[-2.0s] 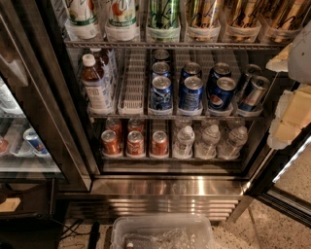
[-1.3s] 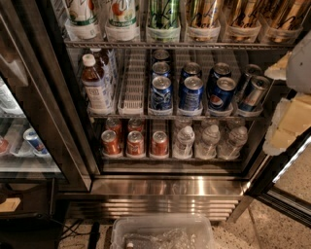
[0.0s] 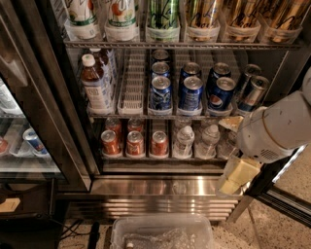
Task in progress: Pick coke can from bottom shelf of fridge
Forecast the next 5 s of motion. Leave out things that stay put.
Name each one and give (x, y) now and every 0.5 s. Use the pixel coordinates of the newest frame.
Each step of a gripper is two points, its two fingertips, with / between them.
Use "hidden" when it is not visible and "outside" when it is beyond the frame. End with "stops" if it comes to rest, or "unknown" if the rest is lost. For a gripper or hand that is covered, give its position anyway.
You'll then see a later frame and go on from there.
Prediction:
robot gripper: (219, 194)/(219, 122) (205, 199)/(208, 132) (191, 202)/(197, 139) (179, 205)/(189, 145) (166, 207)/(182, 151) (154, 208)/(175, 156) (145, 208)/(167, 159) (145, 209)/(167, 159) (138, 209)/(166, 163) (131, 205)/(166, 164) (130, 195)/(170, 160)

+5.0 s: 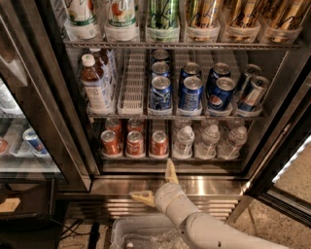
robot gripper: (130, 195)/(170, 160) (139, 185)/(182, 159) (143, 180)/(189, 159) (143, 177)/(190, 160) (140, 174)/(187, 159) (141, 166)/(180, 155) (144, 160)/(177, 153) (143, 161)/(177, 152) (142, 160)/(176, 151) (145, 155)/(171, 148) (146, 151)/(169, 145)

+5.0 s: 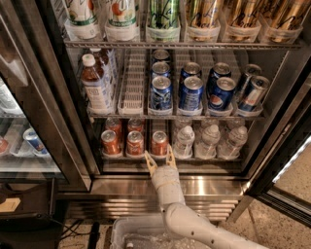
robot gripper: (146, 151)/(169, 145) (147, 149)/(170, 143) (148, 147)/(171, 141) (148, 144)/(171, 138) (148, 142)/(170, 137) (148, 142)/(170, 137) (148, 142)/(169, 137) (147, 140)/(169, 136) (146, 139)/(168, 134) (145, 138)/(167, 133) (146, 147)/(168, 140)

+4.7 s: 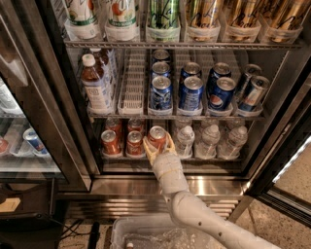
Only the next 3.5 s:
red coke can: (157, 139) (159, 150) (165, 154) (174, 155) (175, 158) (169, 162) (157, 167) (151, 172)
robot gripper: (145, 138)/(167, 133) (147, 152)/(169, 144) (153, 158)/(175, 148) (162, 161)/(184, 148) (163, 164)/(185, 150) (157, 169)/(178, 153) (146, 178)/(164, 156) (139, 183)/(157, 160)

